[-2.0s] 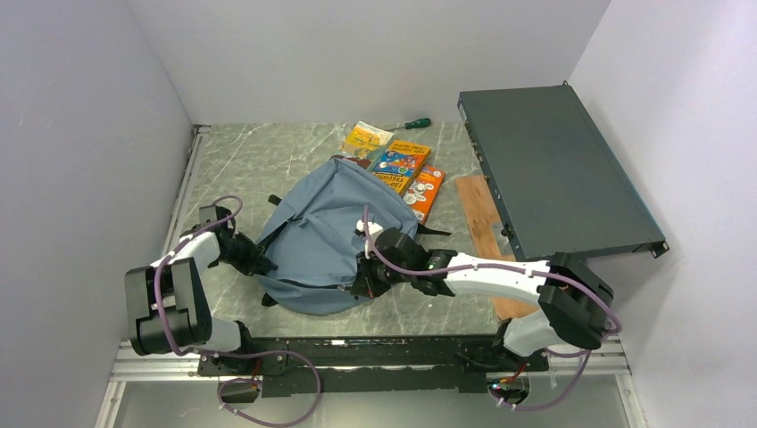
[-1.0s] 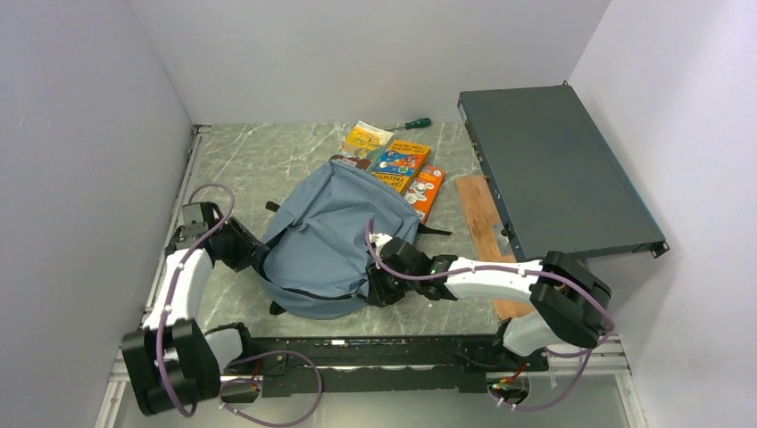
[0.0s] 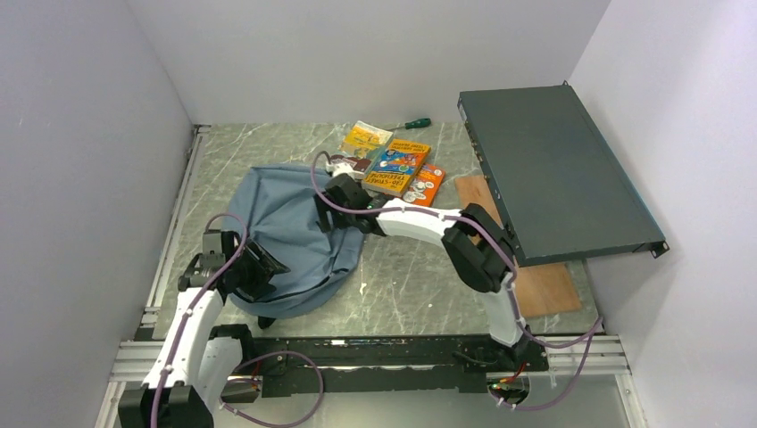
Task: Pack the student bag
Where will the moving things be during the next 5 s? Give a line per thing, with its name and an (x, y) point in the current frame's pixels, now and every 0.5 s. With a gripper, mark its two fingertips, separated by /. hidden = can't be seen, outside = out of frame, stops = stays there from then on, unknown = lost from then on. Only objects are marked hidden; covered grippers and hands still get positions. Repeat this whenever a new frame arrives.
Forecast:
yellow and blue Treehouse book: (397, 167) (397, 167) (397, 167) (397, 167) (397, 167) (395, 164) (393, 162) (384, 173) (352, 193) (332, 196) (319, 193)
robot's left gripper: (274, 287)/(288, 270) (287, 276)/(300, 259) (293, 268)/(308, 253) (289, 256)/(308, 245) (291, 251)/(311, 243) (289, 251)/(310, 245) (288, 250)/(309, 245) (290, 246)/(310, 240) (312, 234)/(319, 224) (309, 218)/(314, 212) (308, 204)/(309, 202)
robot's right gripper: (323, 222)/(349, 214) (319, 206)/(344, 194) (360, 212)/(390, 208) (377, 175)/(405, 185) (387, 179)/(410, 194) (393, 183)/(408, 198) (395, 180)/(397, 183) (395, 182)/(400, 184) (384, 217)/(388, 218) (360, 201)/(361, 203) (358, 207)/(358, 208)

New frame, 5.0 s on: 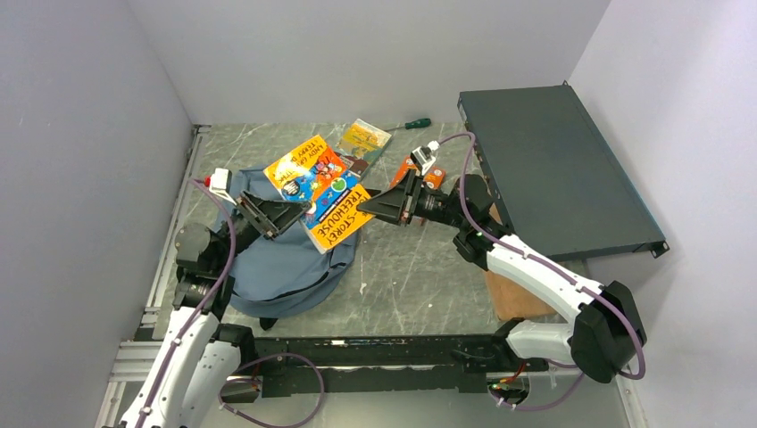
blue backpack: (290, 239) (290, 239) (290, 239) (287, 237) (289, 231) (300, 220) stops
yellow and blue Treehouse book: (319, 193) (317, 188) (375, 178) (400, 196) (402, 200) (401, 209) (396, 220) stops
robot's left gripper: (308, 204)/(309, 202) (306, 198)/(305, 197) (291, 232)/(314, 221) (312, 285)/(339, 290) (333, 263)/(333, 263) (349, 223)/(377, 211) (346, 235)/(359, 240) (347, 241)/(363, 248) (344, 243)/(364, 252) (344, 241)/(358, 247) (347, 249)/(358, 254)
robot's right gripper: (358, 206)/(359, 208) (335, 216)/(336, 218) (380, 206)/(384, 207) (412, 223)/(417, 222) (415, 227)/(420, 226) (412, 234)/(417, 233) (409, 242)/(414, 242) stops

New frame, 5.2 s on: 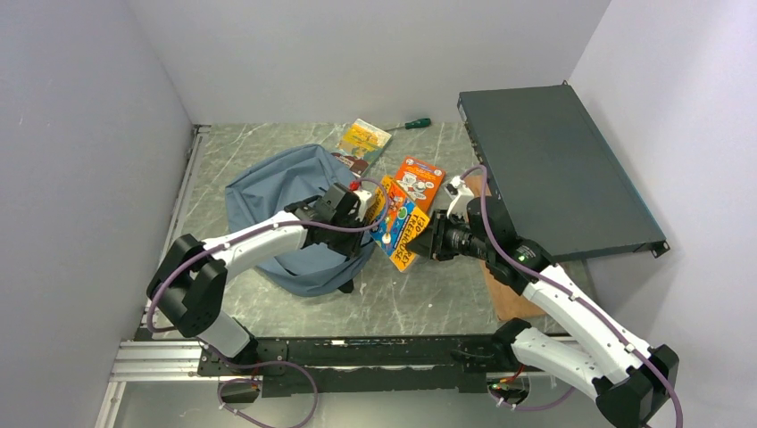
yellow and blue Treehouse book: (397, 222) (390, 233) (383, 244) (381, 253) (379, 259) (378, 260) (378, 260) (378, 261) (377, 261) (348, 263) (325, 252)
robot's left gripper: (351, 250)/(358, 253) (349, 255)/(349, 255) (340, 244)/(340, 244) (331, 228)/(331, 228) (333, 232)/(351, 233) (341, 229)/(350, 231) (344, 232)/(349, 233) (347, 238)/(351, 239) (335, 220)/(335, 220) (330, 198)/(330, 198) (333, 194)/(333, 194)
robot's right gripper: (409, 245)/(413, 245) (401, 267)/(406, 268) (403, 269)/(408, 269) (403, 275)/(408, 273) (395, 279)/(400, 278) (395, 280)/(400, 279) (395, 280)/(400, 279) (395, 281)/(400, 279) (396, 281)/(401, 279) (371, 269)/(375, 269) (344, 267)/(348, 269)

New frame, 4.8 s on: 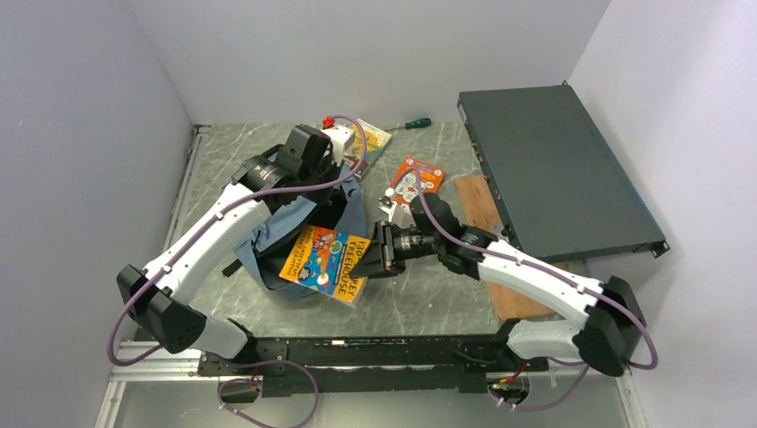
yellow and blue Treehouse book: (326, 264) (323, 227) (317, 221) (310, 222) (304, 222) (298, 223) (298, 227) hidden hidden hidden hidden
robot's left gripper: (331, 192)/(331, 192) (335, 212)/(338, 214) (303, 233)/(333, 247) (306, 238)/(306, 238) (294, 203)/(294, 203) (302, 214)/(302, 214) (304, 221)/(304, 221) (301, 219)/(301, 219) (296, 224)/(296, 224) stops
robot's right gripper: (351, 274)/(354, 275) (342, 239)/(346, 240) (339, 232)/(344, 234) (338, 235)/(342, 236) (315, 237)/(319, 238) (306, 229)/(317, 231) (316, 231)/(330, 235) (309, 233)/(311, 233) (301, 222)/(311, 223) (313, 234)/(329, 238) (306, 220)/(314, 220)

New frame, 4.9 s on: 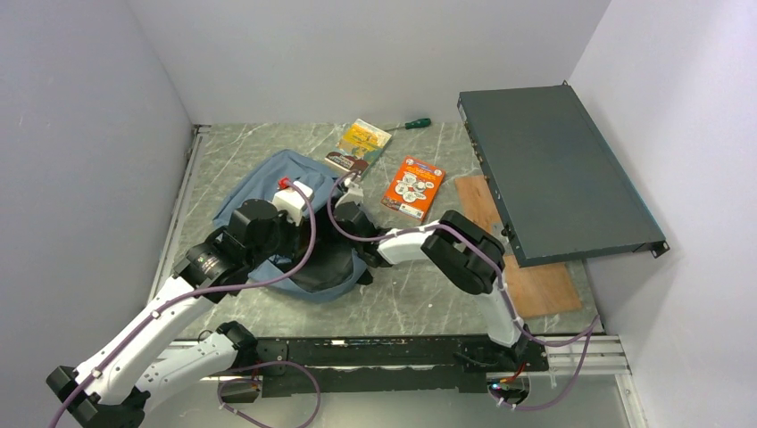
blue backpack: (293, 227) (292, 228) (291, 226) (291, 229) (289, 235) (284, 240) stops
orange book: (414, 187) (414, 187) (414, 187) (414, 187) (414, 187) (414, 187) (415, 186) (418, 191) (401, 220) (394, 228) (392, 229)
robot's left gripper: (298, 228)/(298, 228) (297, 231)/(297, 231) (293, 234)/(293, 234) (276, 238)/(276, 238) (244, 243)/(244, 243) (283, 245)/(283, 245) (291, 249)/(295, 250) (269, 234)/(303, 240) (295, 210)/(321, 198) (355, 226)/(374, 211) (364, 231)/(383, 218)
robot's right gripper: (307, 222)/(314, 223) (315, 246)/(328, 246) (304, 220)/(313, 220) (327, 244)/(349, 234) (359, 204)/(389, 198) (382, 216)/(406, 199) (386, 210)/(401, 194) (391, 207)/(392, 206) (383, 241)/(384, 240) stops

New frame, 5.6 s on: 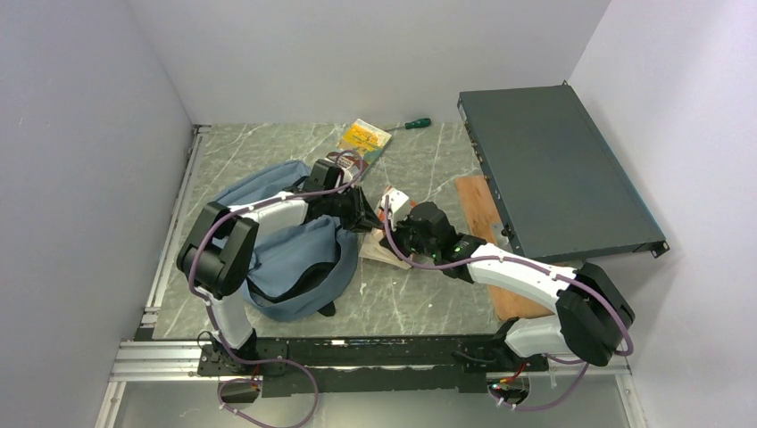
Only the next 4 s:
orange book: (390, 229) (378, 216) (362, 168) (351, 155) (346, 154) (341, 163) (336, 172) (325, 169) (309, 155)
robot's left gripper: (381, 230)/(384, 228) (372, 215)/(373, 214) (344, 178)/(345, 177) (331, 170)/(332, 170) (323, 178)/(328, 176) (308, 190)/(324, 189) (319, 183)/(324, 191) (308, 177)/(309, 177) (291, 163)/(290, 163)
robot's right gripper: (382, 241)/(382, 240) (374, 245)/(398, 230) (375, 192)/(402, 193) (362, 174)/(373, 183) (363, 169)/(364, 171) (367, 178)/(365, 180) (365, 182)/(362, 185) (356, 182)/(350, 190) (331, 178)/(329, 184)

